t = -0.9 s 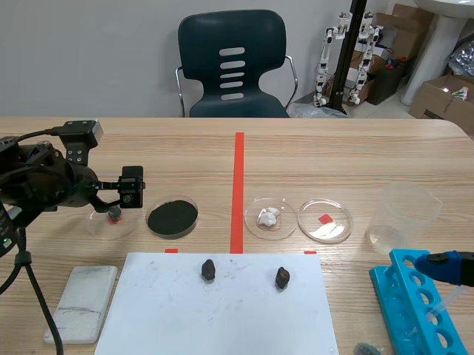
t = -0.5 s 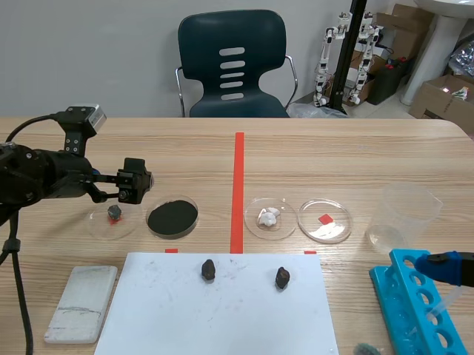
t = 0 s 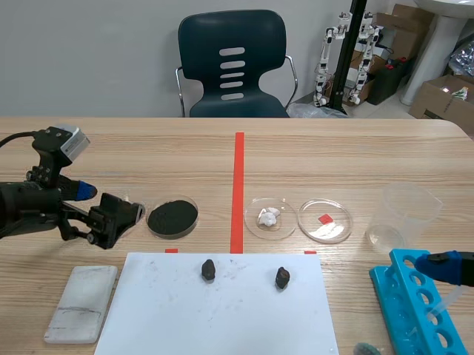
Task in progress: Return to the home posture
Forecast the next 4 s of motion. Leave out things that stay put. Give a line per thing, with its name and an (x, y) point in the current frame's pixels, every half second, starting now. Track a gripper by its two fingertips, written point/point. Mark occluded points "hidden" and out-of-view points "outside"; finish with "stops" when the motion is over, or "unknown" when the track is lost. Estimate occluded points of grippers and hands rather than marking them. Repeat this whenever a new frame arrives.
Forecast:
left gripper: (96, 192)/(143, 211) (93, 196)/(146, 229) (89, 201)/(149, 247) (85, 206)/(152, 266) stops

